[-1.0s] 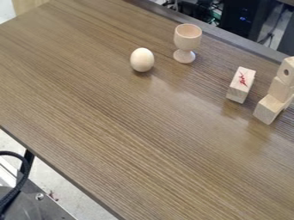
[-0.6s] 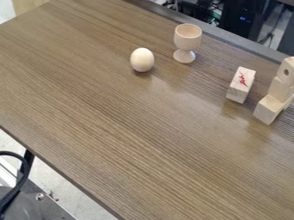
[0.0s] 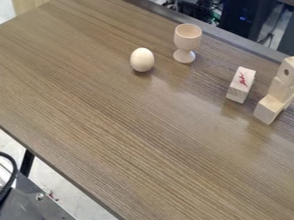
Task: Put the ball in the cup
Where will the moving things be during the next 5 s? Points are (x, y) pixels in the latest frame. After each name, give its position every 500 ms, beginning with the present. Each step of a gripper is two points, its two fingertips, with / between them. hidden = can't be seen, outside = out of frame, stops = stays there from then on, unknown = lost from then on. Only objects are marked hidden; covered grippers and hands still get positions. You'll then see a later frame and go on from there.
wooden ball: (142, 60) (142, 60) (142, 60) (142, 60) (142, 60) (142, 60) (142, 60) (177, 6) (198, 5) (199, 16) (196, 21)
black robot gripper: outside outside (139, 18)/(173, 20) (135, 34)/(168, 37) (127, 48)/(160, 50) (126, 66)/(155, 68) (127, 69)/(155, 70) (161, 17)/(193, 17) (182, 16)/(212, 17) (183, 25)/(213, 28) (181, 30)/(211, 33)

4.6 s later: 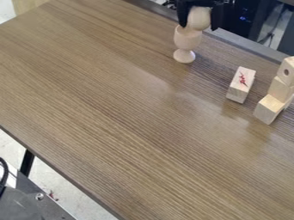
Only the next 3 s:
wooden ball: (199, 18) (195, 21) (193, 23) (191, 23) (182, 32) stops
wooden egg cup: (187, 43) (186, 43) (185, 43) (184, 42) (181, 44) stops
black robot gripper: (183, 27)/(214, 30) (181, 30)/(210, 33) (179, 32)/(208, 35) (177, 32)/(207, 35) (170, 23)/(202, 28) outside outside

